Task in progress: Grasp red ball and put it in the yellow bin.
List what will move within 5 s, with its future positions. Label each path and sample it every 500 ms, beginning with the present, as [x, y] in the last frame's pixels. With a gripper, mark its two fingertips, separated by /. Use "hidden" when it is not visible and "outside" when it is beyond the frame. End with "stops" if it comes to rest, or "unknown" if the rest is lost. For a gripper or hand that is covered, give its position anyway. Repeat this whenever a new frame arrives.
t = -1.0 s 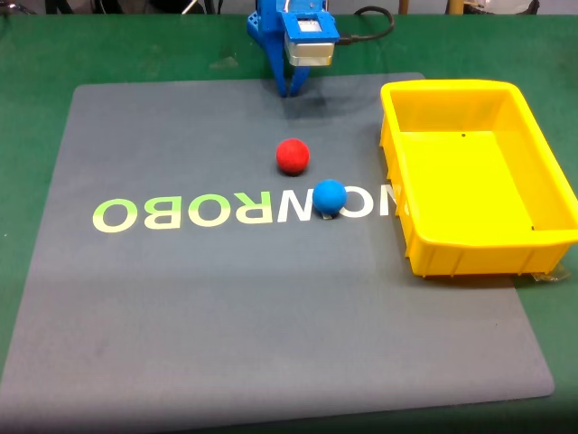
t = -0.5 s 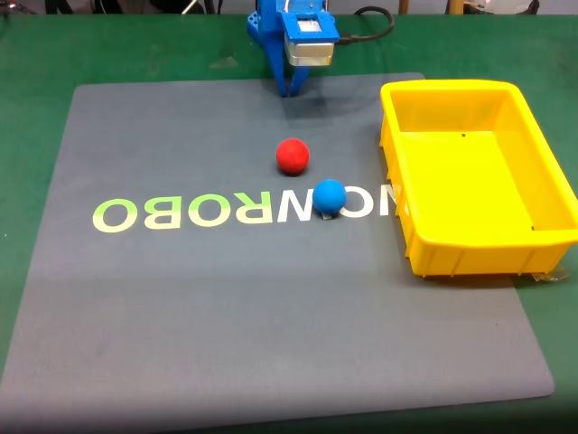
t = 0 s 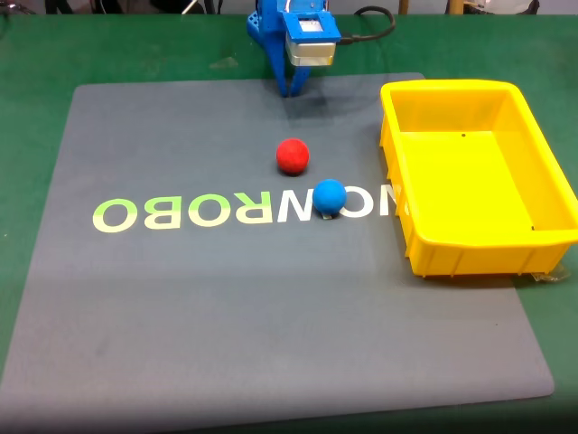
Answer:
red ball: [293, 156] [293, 156] [293, 156] [293, 156] [293, 156] [292, 156] [290, 156] [286, 149] [354, 133] [421, 149] [484, 164]
blue gripper: [284, 95]/[294, 94] [279, 97]/[322, 92] [270, 93]/[316, 92] [262, 126]/[309, 124] [270, 152]/[317, 147] [275, 171]/[319, 166] [275, 176]/[309, 171] [273, 169]/[300, 165] [346, 131]/[383, 124] [424, 114]/[469, 96] [462, 94]/[516, 70]

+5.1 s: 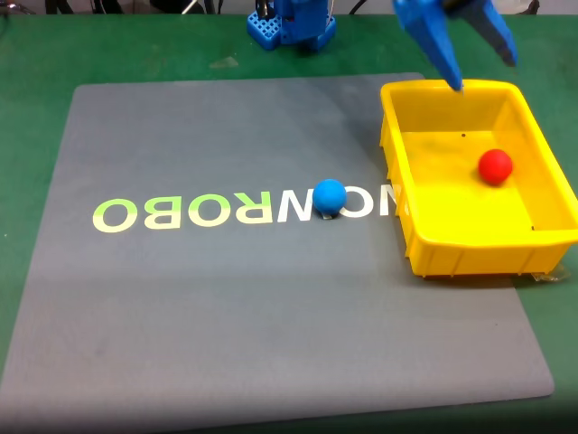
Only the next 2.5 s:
blue gripper: [458, 89]/[513, 65] [332, 68]/[358, 63] [285, 80]/[294, 79] [273, 95]/[282, 94] stops

